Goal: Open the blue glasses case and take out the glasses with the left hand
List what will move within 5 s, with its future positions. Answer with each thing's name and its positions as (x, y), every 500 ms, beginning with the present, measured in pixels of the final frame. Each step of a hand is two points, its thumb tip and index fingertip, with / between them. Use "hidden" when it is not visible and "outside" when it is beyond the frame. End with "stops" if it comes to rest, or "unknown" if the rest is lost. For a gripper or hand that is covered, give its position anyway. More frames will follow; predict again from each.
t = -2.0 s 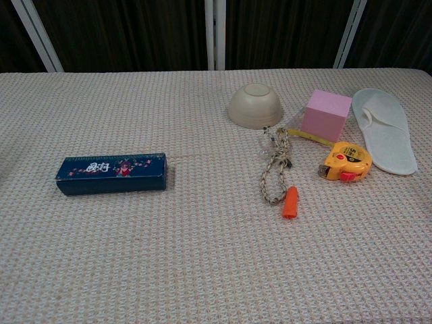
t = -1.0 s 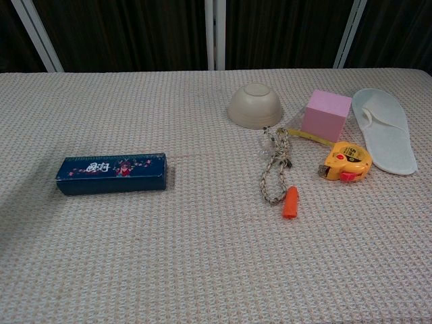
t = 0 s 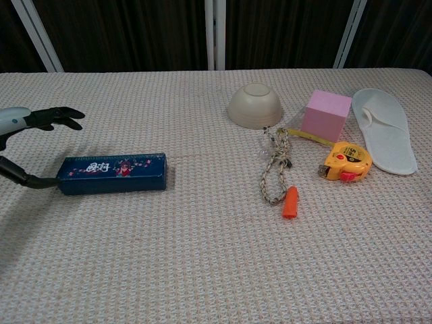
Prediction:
blue glasses case: (112, 174) (112, 174) (113, 173) (115, 173) (122, 175) (121, 181) (121, 176) (123, 170) stops
left robot hand: (59, 181)/(84, 116) (70, 183)/(92, 119) (72, 179)/(94, 124) (76, 178)/(95, 133) (80, 173)/(97, 140) (78, 164)/(93, 141) (82, 144)/(86, 123) (86, 132)/(89, 94) (84, 159)/(114, 85) (97, 211)/(156, 149) (126, 217)/(182, 171)

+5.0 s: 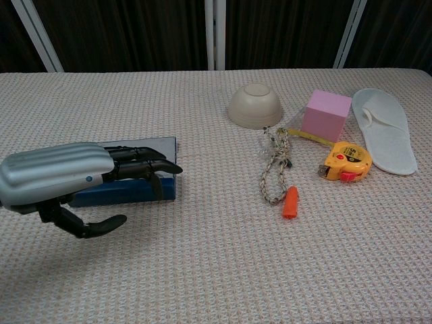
blue glasses case: (124, 172) (124, 172) (121, 169) (107, 160) (91, 156) (81, 159) (68, 172) (57, 186) (54, 196) stops
wire-rimmed glasses: (127, 184) (127, 184) (128, 177) (122, 164) (112, 154) (100, 150) (84, 155) (63, 168) (54, 176) stops
left robot hand: (126, 217)/(182, 171) (132, 205)/(187, 165) (138, 187)/(187, 151) (131, 161)/(171, 127) (120, 136)/(154, 106) (103, 126)/(134, 99) (74, 127)/(108, 101) (42, 139)/(79, 116) (30, 149)/(72, 126) (38, 147)/(73, 114) (39, 170)/(65, 137)

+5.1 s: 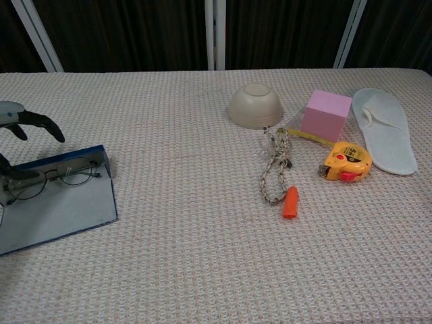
blue glasses case: (54, 198) (54, 198) (54, 198) (55, 194) (55, 187) (63, 169) (63, 165) (64, 165) (68, 160) stops
wire-rimmed glasses: (53, 178) (53, 178) (53, 178) (53, 174) (53, 167) (58, 153) (61, 172) (63, 183) (66, 173) stops
left robot hand: (39, 174)/(63, 141) (54, 173)/(69, 152) (57, 166)/(65, 153) (58, 160)/(63, 150) (59, 153)/(63, 143) (63, 137)/(66, 124) (65, 134)/(68, 121) (65, 134)/(68, 122) (63, 137)/(72, 94) (65, 158)/(78, 129) (67, 168)/(75, 151)

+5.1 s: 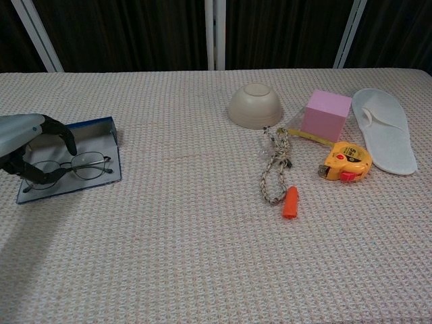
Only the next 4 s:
wire-rimmed glasses: (66, 171) (67, 171) (68, 173) (69, 177) (67, 173) (66, 173) (73, 212) (87, 227) (89, 228)
left robot hand: (67, 170)/(74, 155) (67, 171)/(69, 165) (71, 172)/(70, 169) (72, 174)/(70, 172) (68, 170)/(66, 168) (63, 170)/(61, 167) (67, 208)/(74, 197) (67, 218)/(99, 164) (44, 162)/(63, 73)

